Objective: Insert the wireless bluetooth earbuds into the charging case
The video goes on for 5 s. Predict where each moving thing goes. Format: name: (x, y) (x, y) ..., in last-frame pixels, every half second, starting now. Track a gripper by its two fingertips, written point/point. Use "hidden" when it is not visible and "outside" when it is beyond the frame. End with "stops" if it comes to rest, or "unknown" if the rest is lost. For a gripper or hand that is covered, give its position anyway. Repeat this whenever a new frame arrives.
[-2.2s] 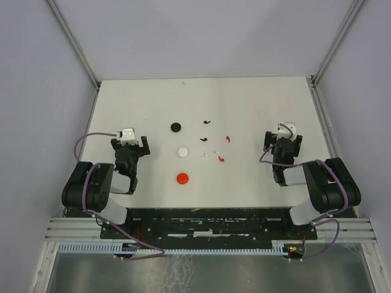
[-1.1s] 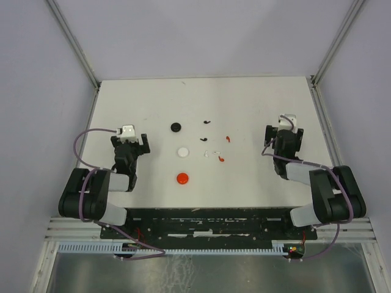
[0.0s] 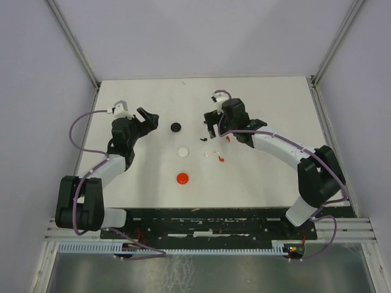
white round charging case: (183, 152) (183, 152) (183, 152) (183, 152) hidden hidden hidden hidden (195, 139) stops
robot's left gripper: (143, 123)/(157, 116) (142, 130)/(156, 122) (144, 134)/(159, 126) (145, 135)/(159, 127) (144, 136)/(159, 128) (149, 138)/(162, 131) (173, 137)/(182, 133) (178, 131)/(185, 127) (181, 136)/(187, 132) (185, 141)/(192, 137) (187, 143)/(193, 140)
robot's right gripper: (210, 129)/(228, 121) (188, 147)/(201, 134) (181, 159)/(190, 145) (181, 162)/(188, 150) (180, 158)/(186, 149) (185, 154)/(192, 147) (190, 133)/(198, 127) (193, 143)/(200, 137) (192, 144)/(199, 138) stops

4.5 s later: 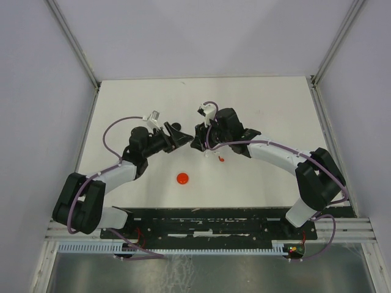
robot's left gripper: (186, 142)/(192, 137) (188, 143)/(193, 140) (190, 143)/(193, 141) (191, 142)/(193, 141) (191, 142)/(193, 141) (191, 142)/(192, 140) (190, 141)/(192, 140) (191, 140)/(192, 139) (191, 140)/(192, 138) (191, 135)/(193, 134) (192, 134)/(192, 133)
robot's right gripper: (191, 145)/(199, 140) (191, 146)/(198, 141) (190, 148)/(197, 142) (190, 148)/(197, 142) (190, 148)/(198, 142) (190, 147)/(204, 137) (201, 136)/(217, 129) (200, 142)/(216, 135) (197, 142)/(213, 135) (196, 140)/(211, 134) (195, 137)/(211, 133)

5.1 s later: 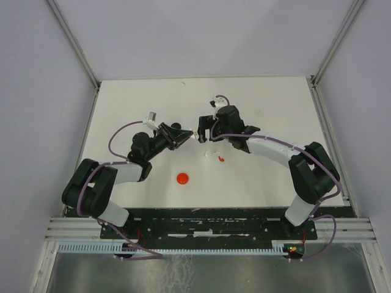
robot's right gripper: (195, 136)/(211, 133) (206, 131)/(224, 128) (219, 136)/(238, 132) (222, 139)/(240, 134) (218, 146)/(230, 141) (212, 149)/(223, 144) (212, 151)/(220, 146) (213, 154)/(220, 149) (213, 155)/(219, 150) (213, 155)/(218, 150) (215, 151)/(221, 147)

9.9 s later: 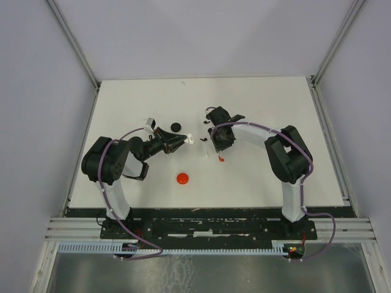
white round charging case: (189, 139) (189, 139) (189, 139) (195, 137) (197, 138) (198, 139) (199, 139) stops
white earbud: (219, 151) (219, 151) hidden (208, 131) (203, 131) (200, 133) stops
robot's left gripper: (187, 139)/(186, 137) (187, 139)/(186, 137) (187, 139)/(186, 137) (193, 135)/(193, 133) (195, 138)/(194, 135) (196, 139)/(196, 136) (197, 139)/(197, 136) (197, 138)/(197, 136) (197, 138)/(197, 135) (197, 136)/(197, 133) (197, 135)/(197, 132)
robot's right gripper: (217, 151)/(221, 149) (218, 149)/(219, 149) (215, 132)/(215, 132) (210, 134)/(210, 134) (203, 128)/(203, 128) (200, 131)/(200, 131) (200, 135)/(200, 135) (199, 135)/(199, 135) (199, 136)/(199, 136) (200, 133)/(200, 133) (200, 132)/(200, 132)

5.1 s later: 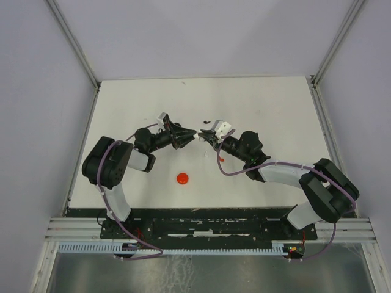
white round charging case: (198, 136) (198, 136) (198, 136) (198, 136) (199, 136) (198, 137) (196, 138) (194, 139) (193, 139) stops
white earbud: (199, 134) (199, 134) (200, 134) (200, 135) (200, 135) (200, 136) (198, 136) (196, 137) (194, 138) stops
robot's left gripper: (197, 135)/(196, 132) (197, 134)/(196, 131) (197, 135)/(196, 132) (197, 135)/(196, 132) (197, 135)/(196, 132) (197, 136)/(196, 133) (195, 137)/(194, 135) (192, 139)/(192, 137) (190, 139)/(190, 137) (189, 138)/(189, 136) (187, 137)/(187, 135)
robot's right gripper: (200, 132)/(200, 132) (200, 131)/(200, 131) (201, 133)/(201, 132) (200, 136)/(203, 131) (200, 138)/(205, 130) (216, 110)/(232, 104) (217, 147)/(227, 142) (210, 159)/(221, 153) (209, 158)/(219, 151) (205, 154)/(216, 147) (201, 153)/(211, 146)

